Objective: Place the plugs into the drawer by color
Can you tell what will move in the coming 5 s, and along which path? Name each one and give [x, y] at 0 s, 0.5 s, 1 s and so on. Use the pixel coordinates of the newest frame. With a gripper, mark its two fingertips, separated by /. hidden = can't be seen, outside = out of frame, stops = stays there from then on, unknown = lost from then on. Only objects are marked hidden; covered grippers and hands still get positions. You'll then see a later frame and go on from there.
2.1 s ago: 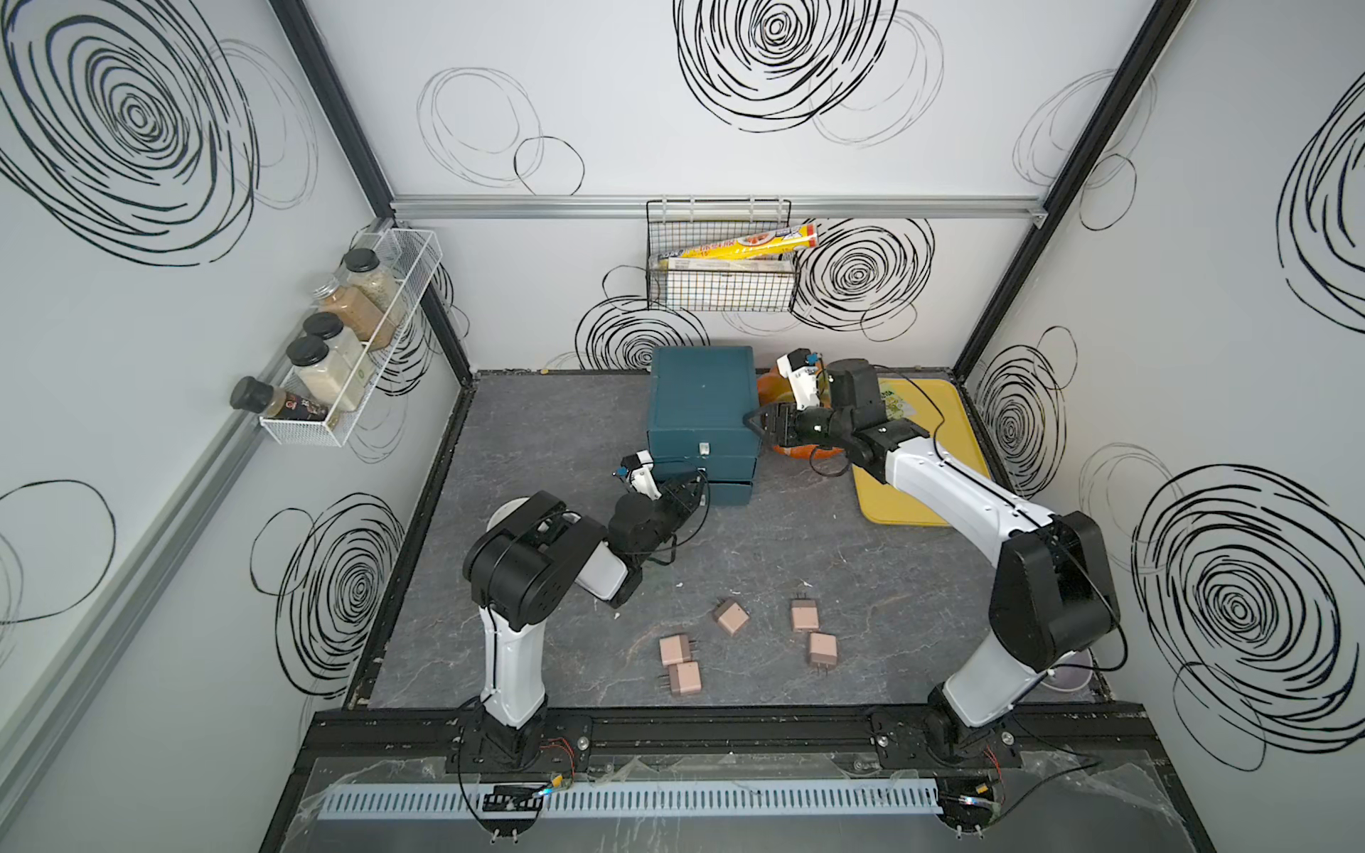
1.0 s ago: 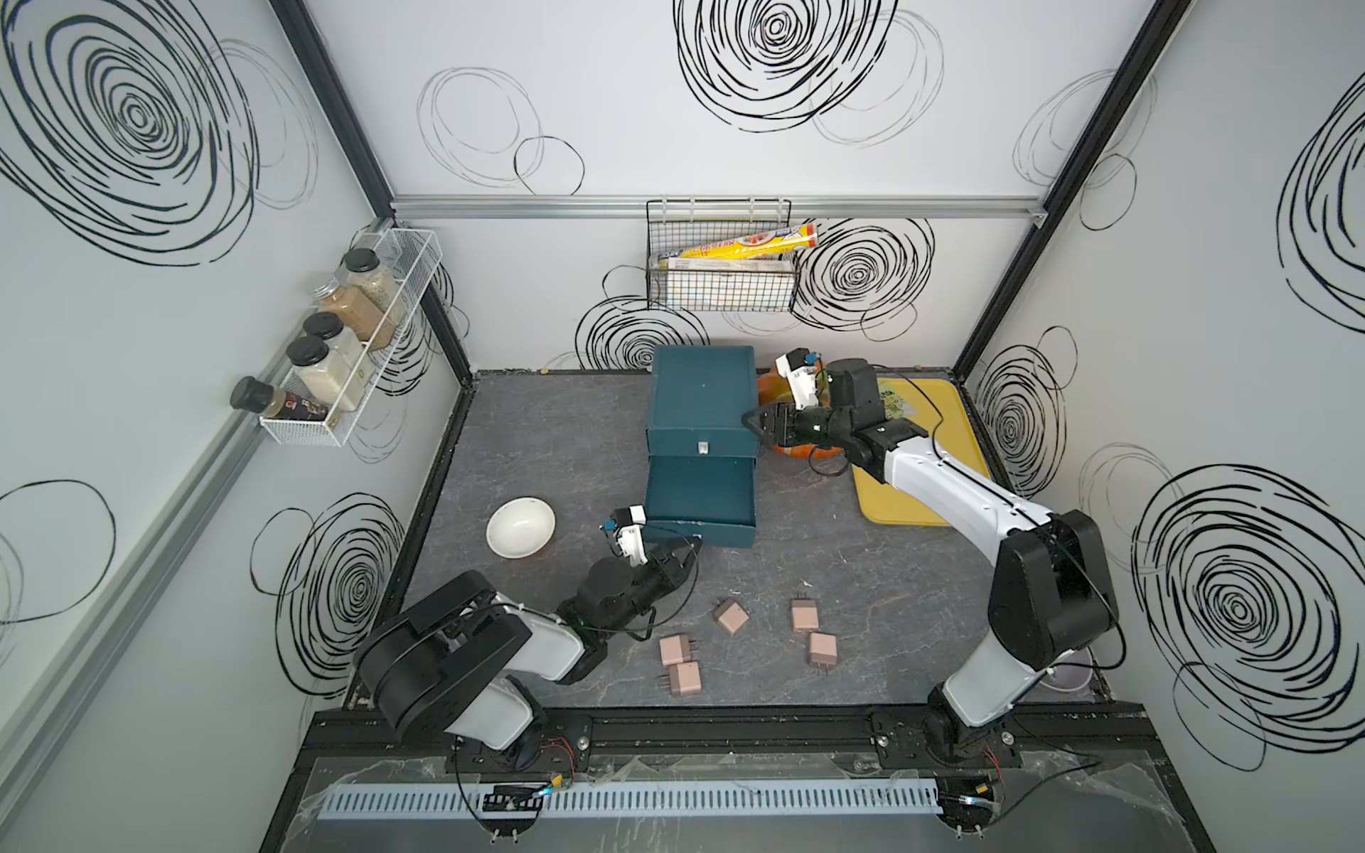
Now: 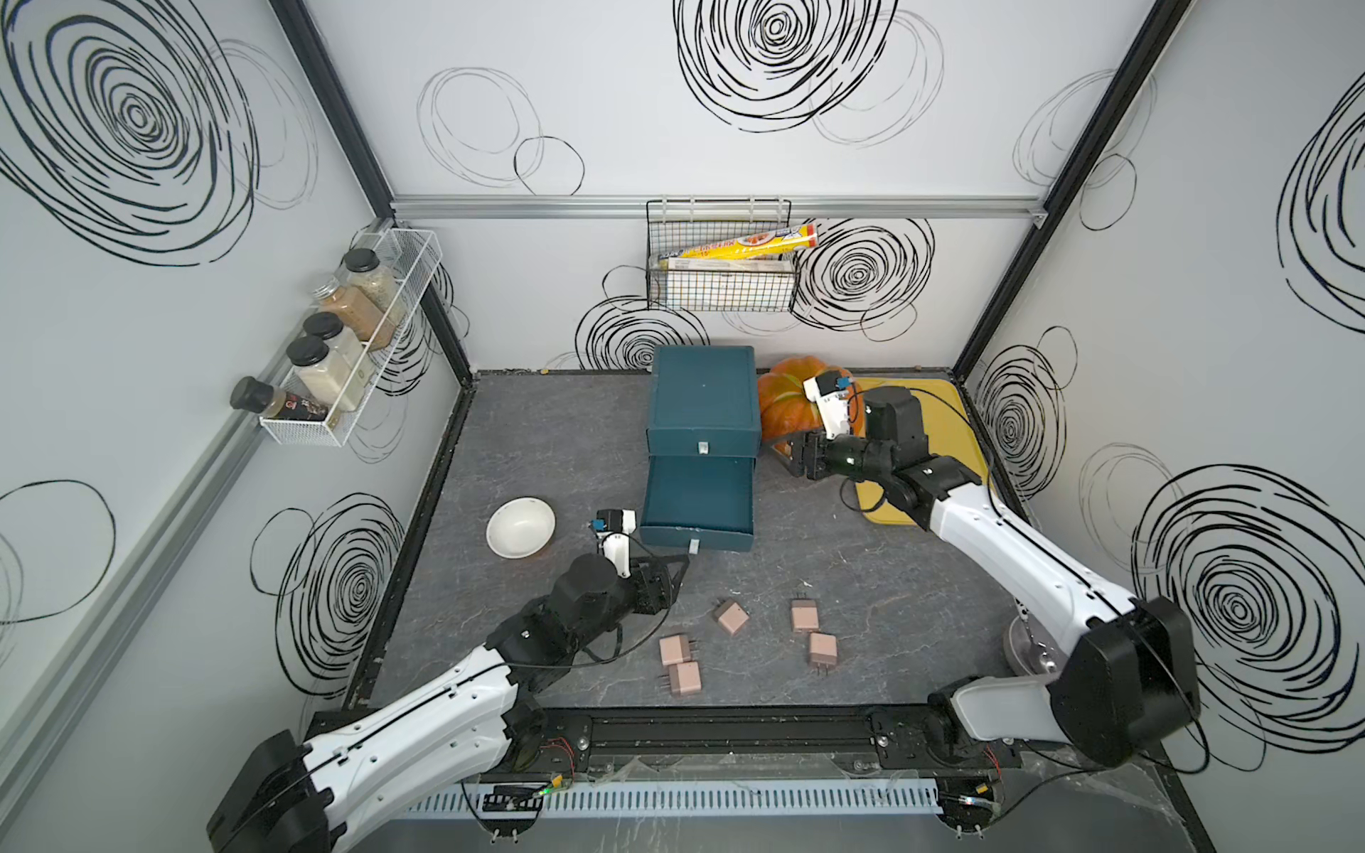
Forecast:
pink plug: [732, 616] [732, 616] [732, 616] [725, 606] [690, 550] [661, 492] hidden [680, 501] stops
robot's left gripper: [656, 560]/[686, 560] [656, 580]/[692, 591] [649, 575]/[685, 588] [643, 576]/[679, 588] [619, 564]/[652, 567] [618, 569]/[649, 564] [626, 568]/[655, 565] [629, 570]/[660, 570] [651, 591]/[681, 597] [669, 592]/[700, 606] [664, 589]/[696, 604]
robot's right gripper: [765, 445]/[786, 440] [751, 609]/[774, 586] [724, 629]/[748, 602] [725, 626]/[741, 610] [674, 553]/[690, 537] [663, 510]/[677, 495] [674, 516]/[688, 499] [671, 508]/[695, 478] [711, 523]/[739, 494] [792, 603]/[836, 592] [787, 616]/[818, 612]

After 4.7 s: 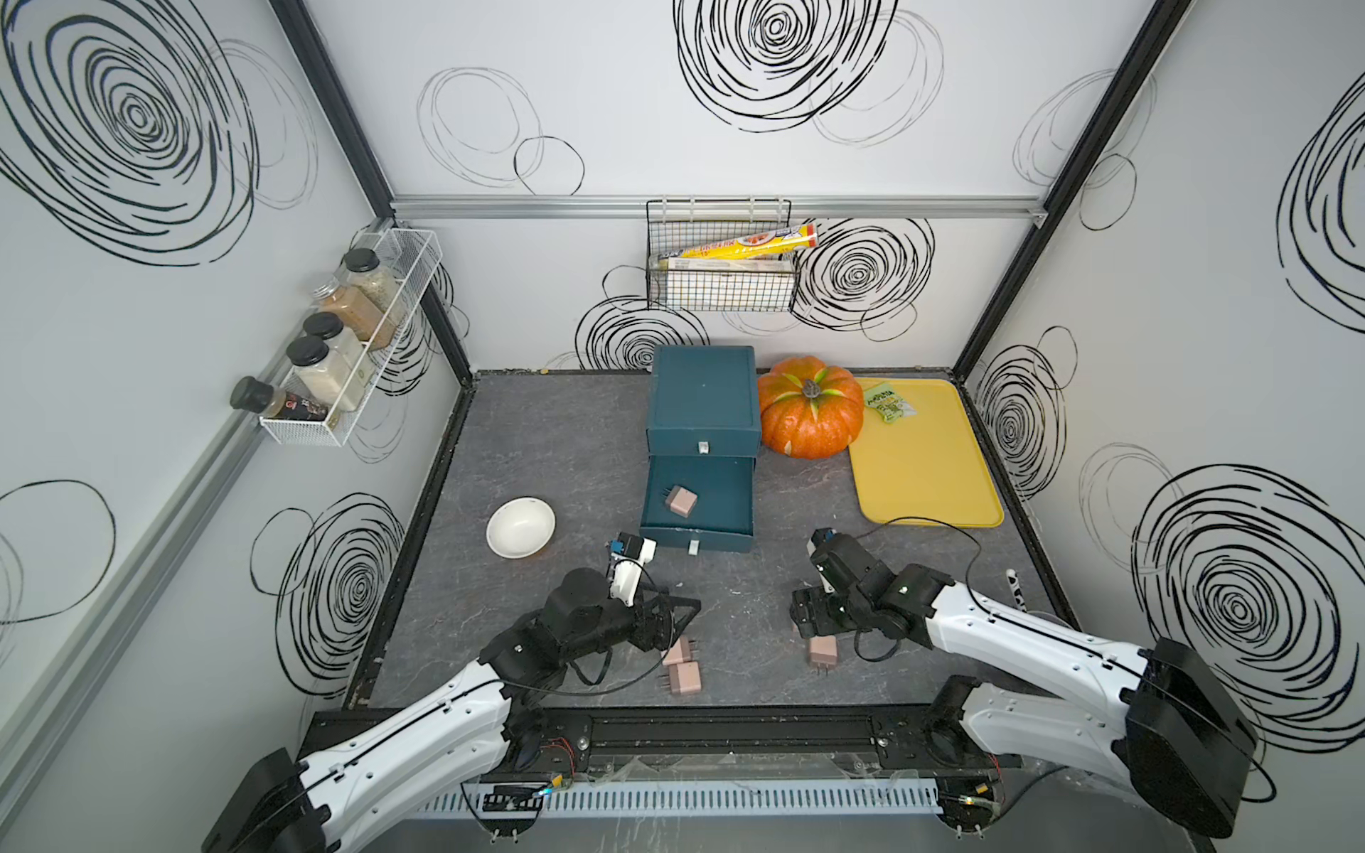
pink plug: [804, 614] hidden [776, 552] hidden hidden hidden hidden [717, 512] [717, 512] [717, 512] hidden
robot's left gripper: [668, 592]/[699, 606] [660, 589]/[693, 603] [644, 585]/[680, 594] [641, 586]/[678, 593] [641, 585]/[678, 593] [650, 588]/[686, 600] [739, 633]/[783, 671] [792, 636]/[845, 671] [804, 639]/[832, 657] [775, 589]/[801, 608] [722, 483]/[744, 503]
robot's right gripper: [792, 614]/[836, 607] [788, 623]/[815, 619] [765, 556]/[785, 549] [688, 512]/[701, 495] [695, 512]/[711, 491] [707, 508]/[727, 485] [806, 518]/[840, 508] [824, 524]/[859, 521] [824, 521]/[859, 518] [821, 521]/[854, 517] [811, 524]/[840, 518]

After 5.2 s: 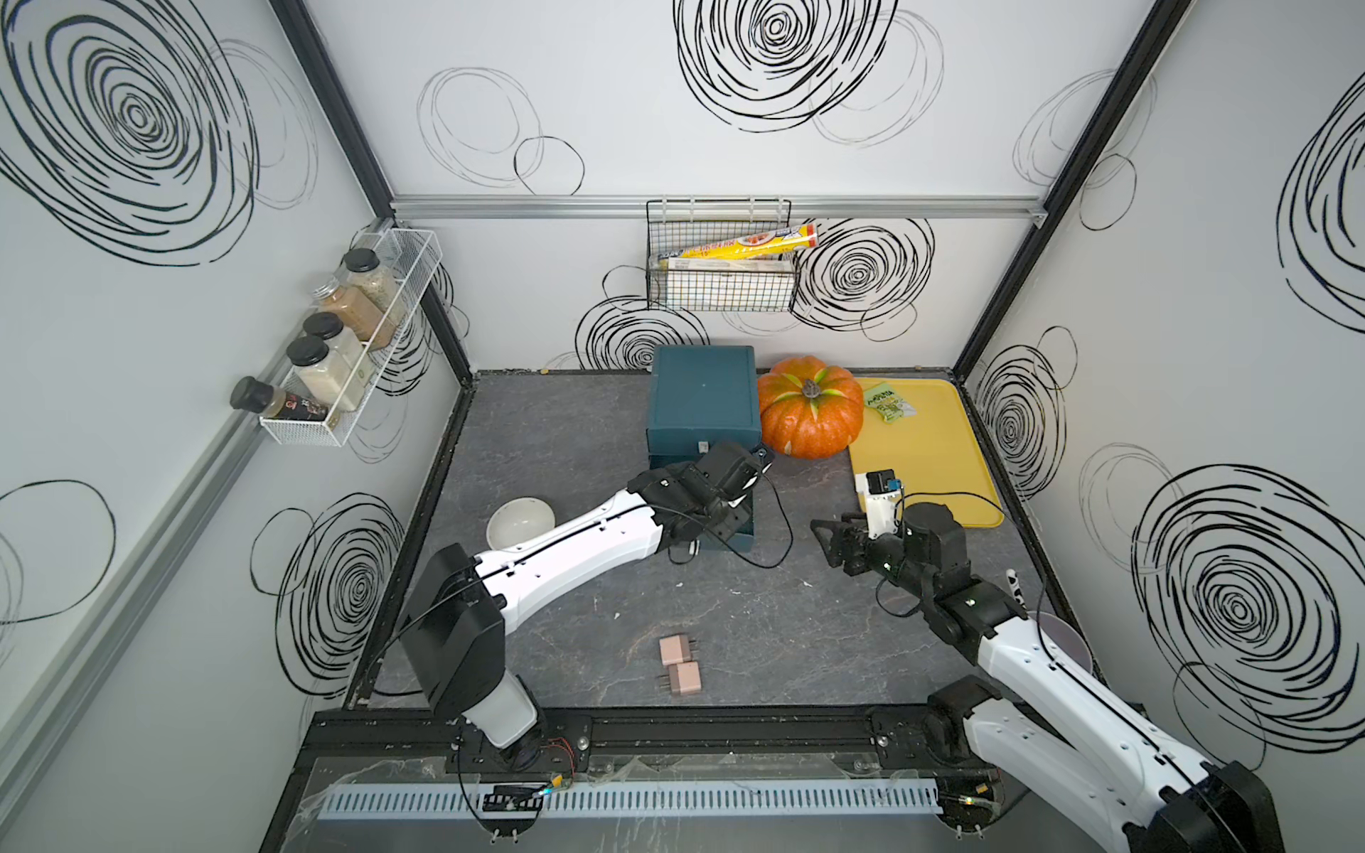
pink plug: [685, 676] [685, 676] [685, 676] [685, 676] [685, 676] [685, 676] [685, 676] hidden hidden [687, 548] hidden
robot's left gripper: [715, 489]/[734, 510] [714, 493]/[731, 513] [715, 491]/[733, 510] [710, 482]/[736, 507] [660, 485]/[702, 496] [633, 509]/[671, 513] [626, 507]/[663, 512] [628, 509]/[666, 514] [629, 509]/[666, 515] [603, 511]/[639, 509] [613, 521]/[647, 517]
robot's right gripper: [810, 525]/[840, 518] [808, 526]/[836, 519] [807, 527]/[835, 519] [807, 526]/[836, 519] [763, 605]/[777, 579] [706, 685]/[718, 646] [684, 714]/[688, 670] [676, 699]/[683, 656] [683, 679]/[688, 654] [684, 600]/[692, 583] [678, 511]/[687, 498]

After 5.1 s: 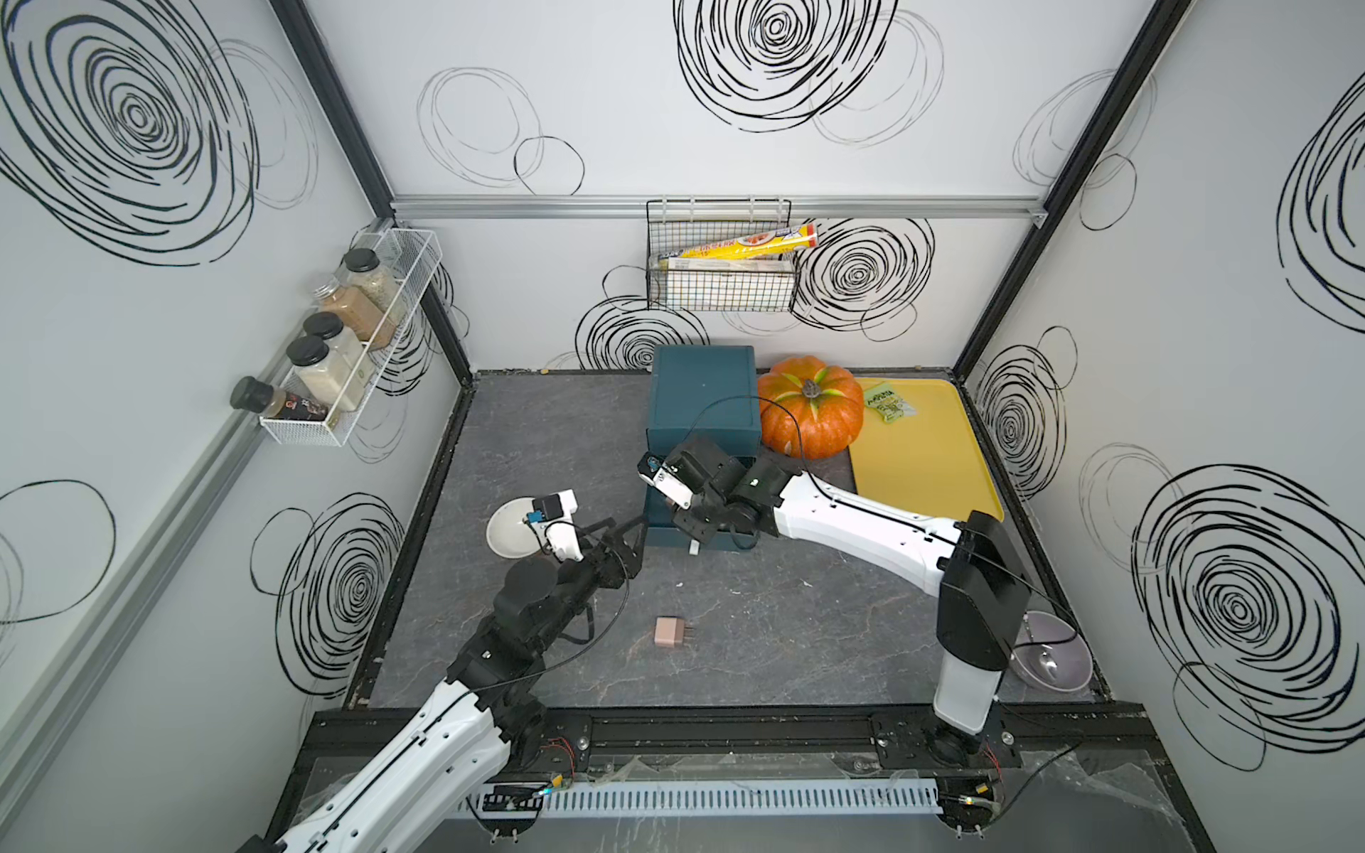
robot's left gripper: [612, 520]/[645, 517] [615, 520]/[648, 517] [617, 520]/[649, 518] [627, 535]/[658, 534] [640, 616]/[685, 623] [638, 620]/[680, 626] [645, 625]/[685, 633] [653, 623]/[681, 628] [702, 504]/[731, 509] [701, 502]/[728, 507] [695, 492]/[734, 499]
robot's right gripper: [682, 510]/[690, 497] [695, 485]/[704, 473] [691, 491]/[705, 469] [706, 499]/[727, 476] [753, 567]/[777, 545] [767, 555]/[795, 534] stops

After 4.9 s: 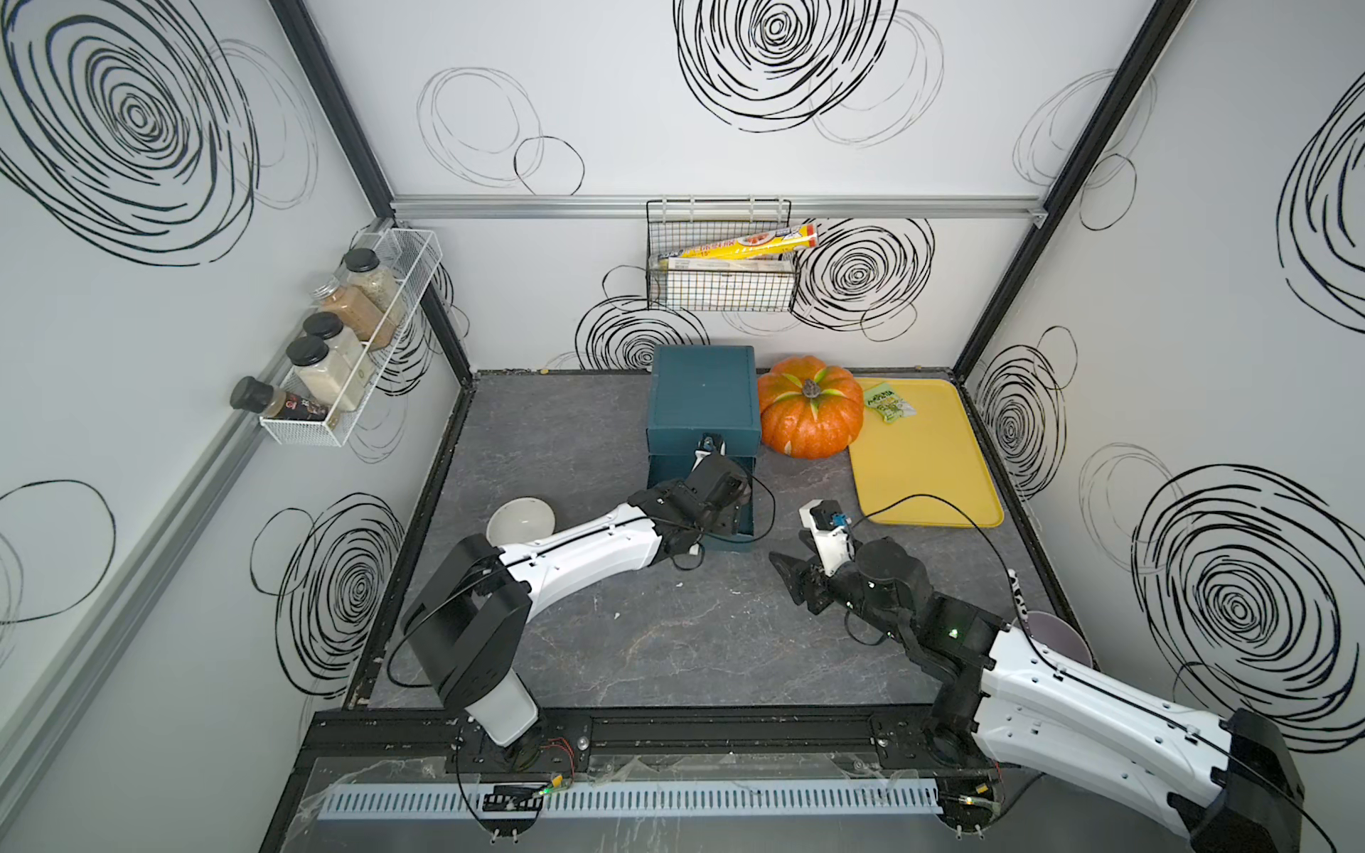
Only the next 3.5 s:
teal drawer: [697, 503] [697, 503] [697, 503] [705, 487] [706, 463] stops
pink plug: hidden [676, 503] [676, 503] [681, 485] [682, 456] hidden hidden hidden
robot's left gripper: [695, 493]/[733, 501] [680, 455]/[723, 459] [636, 393]/[685, 390] [654, 387]/[689, 387] [656, 386]/[688, 387] [643, 402]/[688, 403] [551, 466]/[605, 461] [512, 496]/[565, 488]
robot's right gripper: [769, 557]/[798, 537] [758, 567]/[784, 545] [713, 573]/[736, 554] [704, 547]/[732, 531] [686, 477]/[715, 466] [693, 484]/[729, 464] [846, 469]/[904, 463] [884, 483]/[941, 489]

